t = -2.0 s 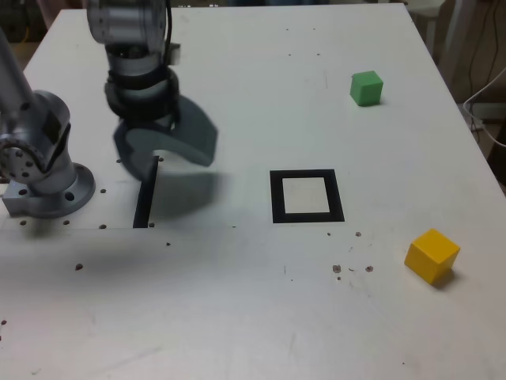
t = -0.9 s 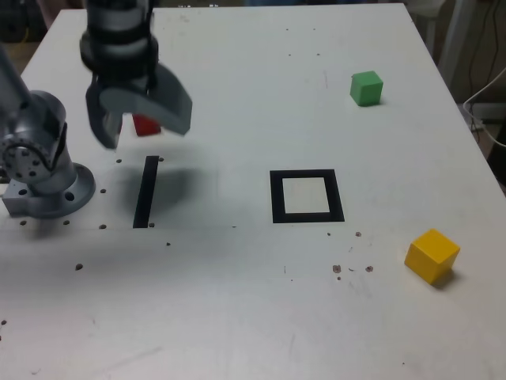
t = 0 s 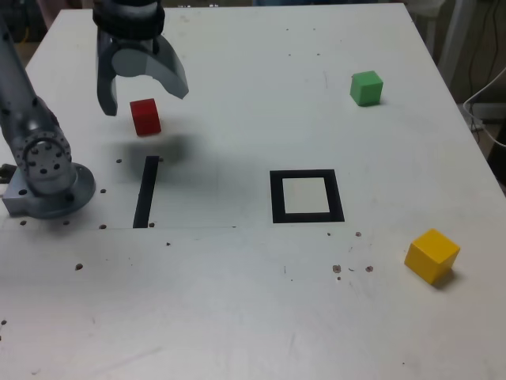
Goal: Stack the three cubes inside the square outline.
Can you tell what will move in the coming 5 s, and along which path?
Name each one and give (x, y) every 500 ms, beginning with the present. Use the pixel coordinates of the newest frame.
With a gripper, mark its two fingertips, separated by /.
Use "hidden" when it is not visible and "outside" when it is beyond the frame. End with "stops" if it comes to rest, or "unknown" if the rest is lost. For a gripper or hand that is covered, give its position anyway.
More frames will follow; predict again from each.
red cube: (145, 117) (145, 117) (145, 117) (145, 117) (149, 117) (149, 113) (164, 108) (194, 111) (226, 119) (258, 127) (286, 136)
gripper: (179, 113)/(114, 107) (174, 119)/(115, 111) (172, 121)/(119, 114) (159, 128)/(119, 121) (162, 125)/(134, 121) (152, 123)/(139, 121) (153, 108)/(147, 107) (186, 101)/(179, 100) (216, 121)/(209, 120) (255, 131)/(249, 130) (282, 136)/(276, 135)

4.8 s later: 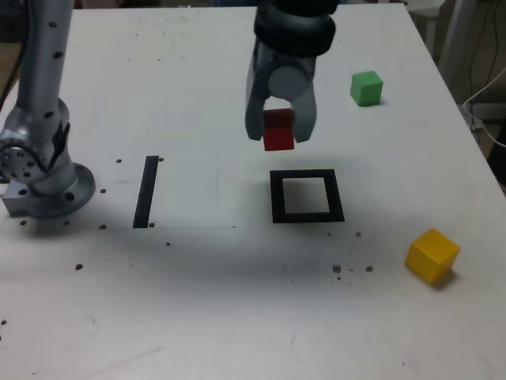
red cube: (278, 130) (297, 144) (300, 155) (299, 167) (301, 176) (304, 181) (303, 185) stops
gripper: (273, 134)/(267, 133) (292, 148)/(286, 147) (293, 161)/(286, 160) (294, 170)/(287, 168) (300, 183)/(291, 181) (330, 195)/(289, 185) (347, 190)/(283, 174) (355, 166)/(285, 152) (373, 166)/(300, 143) (415, 181)/(342, 145) (439, 206)/(370, 162)

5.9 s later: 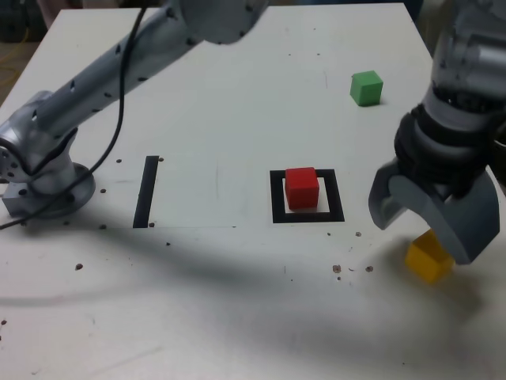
yellow cube: (432, 256) (428, 255) (425, 254) (418, 242) (406, 211) (348, 150) (308, 119) (303, 133) (300, 148) (303, 161) (303, 168)
gripper: (465, 272)/(399, 220) (462, 272)/(408, 232) (452, 270)/(412, 243) (431, 257)/(417, 248) (413, 220)/(401, 212) (337, 133)/(324, 129) (311, 126)/(297, 124) (301, 137)/(287, 136) (298, 155)/(284, 154) (302, 169)/(288, 168) (310, 173)/(290, 171)

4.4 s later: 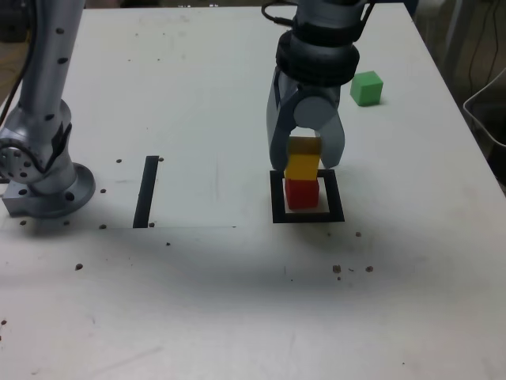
yellow cube: (303, 158) (303, 169) (306, 160) (305, 160) (305, 160) (304, 161) stops
gripper: (303, 165)/(288, 163) (308, 176)/(289, 174) (312, 166)/(293, 165) (308, 161)/(289, 159) (314, 166)/(292, 165) (355, 169)/(285, 162) (351, 167)/(282, 158) (363, 128)/(293, 114) (384, 96)/(318, 90) (373, 95)/(317, 92) (391, 68)/(338, 72)

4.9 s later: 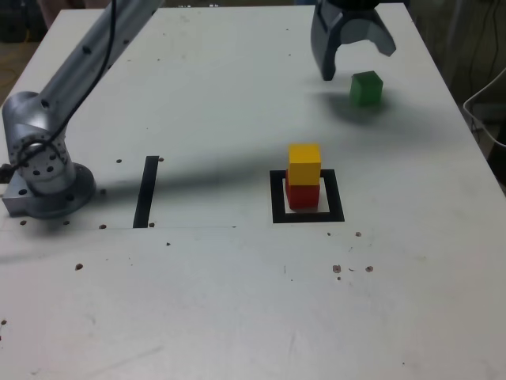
green cube: (367, 89) (367, 89) (367, 89) (367, 89) (365, 88) (359, 73) (323, 67) (303, 79) (300, 100) (298, 122) (299, 130)
gripper: (385, 69)/(332, 72) (387, 85)/(337, 88) (391, 91)/(345, 94) (372, 96)/(351, 97) (363, 95)/(355, 96) (357, 84)/(353, 85) (319, 72)/(314, 72) (303, 81)/(297, 80) (288, 119)/(282, 119) (296, 129)/(289, 128) (302, 143)/(293, 142)

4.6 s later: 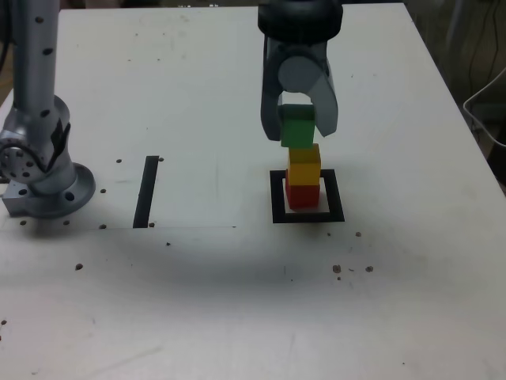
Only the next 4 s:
green cube: (298, 126) (299, 131) (300, 137) (302, 140) stops
gripper: (295, 133)/(287, 133) (306, 145)/(298, 144) (333, 151)/(286, 148) (361, 147)/(286, 142) (348, 144)/(273, 136) (315, 130)/(239, 117) (247, 139)/(174, 121) (208, 151)/(136, 135) (185, 165)/(114, 153)

